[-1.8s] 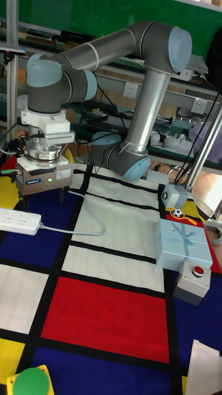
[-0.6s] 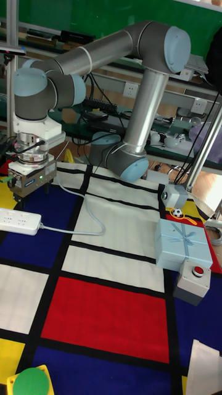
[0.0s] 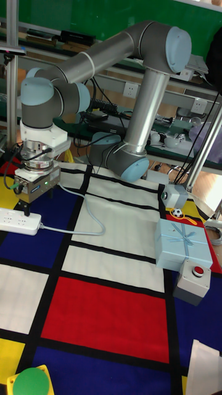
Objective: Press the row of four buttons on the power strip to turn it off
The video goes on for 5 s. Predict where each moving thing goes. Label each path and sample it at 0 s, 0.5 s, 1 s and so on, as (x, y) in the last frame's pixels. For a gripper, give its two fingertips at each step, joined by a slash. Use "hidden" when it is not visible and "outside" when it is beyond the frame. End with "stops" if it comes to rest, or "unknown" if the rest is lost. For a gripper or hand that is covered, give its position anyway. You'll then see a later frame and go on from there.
robot gripper: (27, 216)/(51, 198) (26, 215)/(49, 197) (26, 215)/(48, 196) (26, 214)/(47, 196) (26, 214)/(47, 195) (26, 215)/(47, 196) (26, 216)/(46, 196) (26, 216)/(46, 197) (24, 215)/(45, 196) (23, 213)/(44, 195) (18, 214)/(40, 195)

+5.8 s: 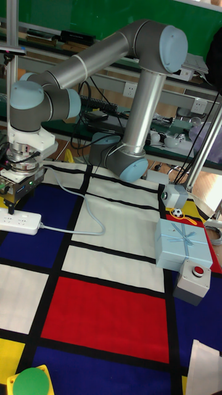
robot gripper: (11, 214)/(33, 196) (11, 214)/(32, 196) (11, 214)/(32, 196) (11, 213)/(32, 196) (12, 213)/(33, 195) (12, 213)/(33, 195) (12, 214)/(32, 196) (12, 214)/(32, 197) (11, 212)/(32, 196) (11, 210)/(32, 195) (9, 208)/(30, 194)

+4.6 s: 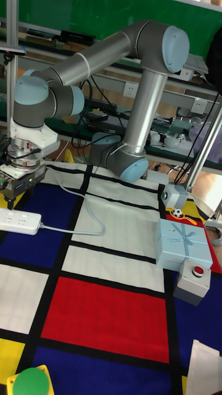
robot gripper: (10, 209)/(32, 195) (8, 208)/(30, 194) (6, 206)/(28, 194) (4, 208)/(25, 195) (1, 211)/(22, 197) (0, 212)/(20, 198) stops

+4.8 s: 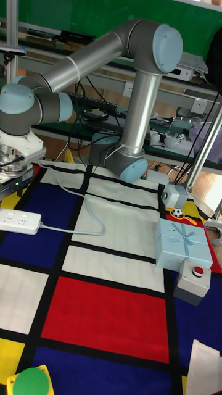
robot gripper: (0, 212)/(19, 197) (0, 210)/(17, 197) (0, 208)/(15, 197) (0, 208)/(12, 196) (0, 209)/(9, 196) (0, 209)/(7, 196) (0, 210)/(6, 197) (0, 211)/(6, 197) (1, 207)/(9, 198) (1, 204)/(12, 199) (1, 208)/(10, 205)

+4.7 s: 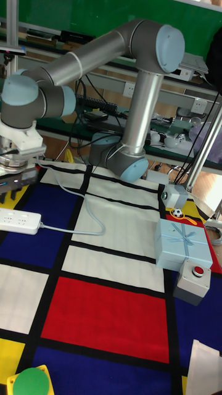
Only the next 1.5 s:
robot gripper: (1, 203)/(13, 200) (1, 212)/(8, 209) (0, 220)/(4, 218) (0, 227)/(0, 225)

